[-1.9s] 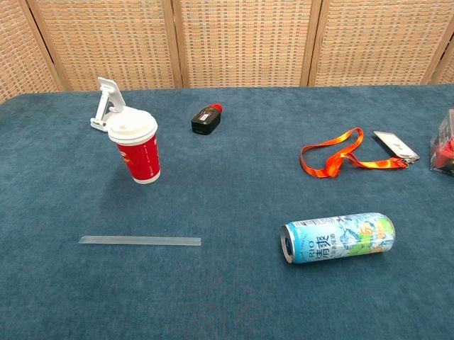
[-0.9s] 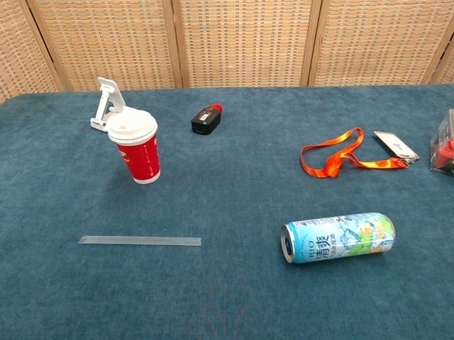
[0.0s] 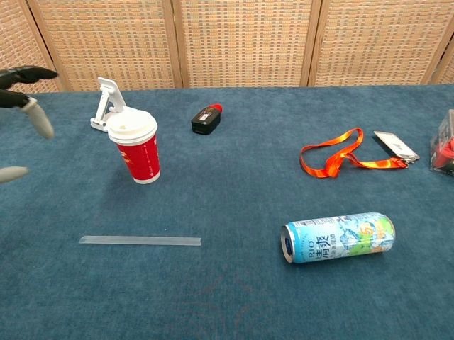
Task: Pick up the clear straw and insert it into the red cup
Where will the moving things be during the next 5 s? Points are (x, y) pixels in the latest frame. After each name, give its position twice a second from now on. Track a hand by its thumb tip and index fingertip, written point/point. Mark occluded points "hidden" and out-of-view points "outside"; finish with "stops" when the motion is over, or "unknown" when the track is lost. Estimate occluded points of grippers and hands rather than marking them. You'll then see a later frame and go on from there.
clear straw: (140, 241) (140, 241) (140, 241) (140, 241) (140, 241) (138, 240) (138, 232) (142, 186) (143, 113) (121, 67) (114, 53)
five-fingered robot hand: (28, 170)/(51, 137) (86, 194)/(104, 169) (128, 225)/(141, 205) (134, 236)/(146, 220) (138, 245)/(147, 231) (140, 248)/(144, 236) (140, 238)/(143, 228) (143, 192)/(146, 182) (146, 118)/(148, 107) (127, 70)/(123, 60) (120, 55)/(113, 46)

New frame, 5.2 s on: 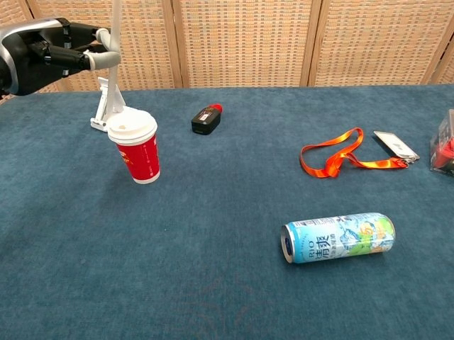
clear straw: (114, 56) (131, 62) (133, 65) (134, 69) (132, 70) (132, 68) (136, 76) (132, 77) (131, 69) (132, 66) (136, 71)
five-fingered robot hand: (120, 58)/(113, 50) (135, 69)/(129, 60) (136, 75)/(132, 66) (137, 79)/(133, 70) (136, 80)/(132, 71) (136, 79)/(132, 70) (139, 84)/(135, 75) (136, 86)/(132, 77) (135, 79)/(130, 71) (136, 76)/(130, 68) (141, 81)/(135, 73)

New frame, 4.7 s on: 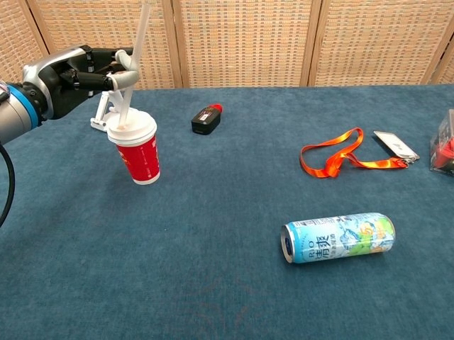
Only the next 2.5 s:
clear straw: (134, 65) (137, 75) (130, 83) (123, 120) (125, 138) (126, 141)
five-fingered robot hand: (138, 76)/(133, 68) (144, 85)/(137, 76) (138, 92)/(130, 83) (134, 109)/(134, 70) (123, 92)/(119, 45) (62, 72)/(56, 8)

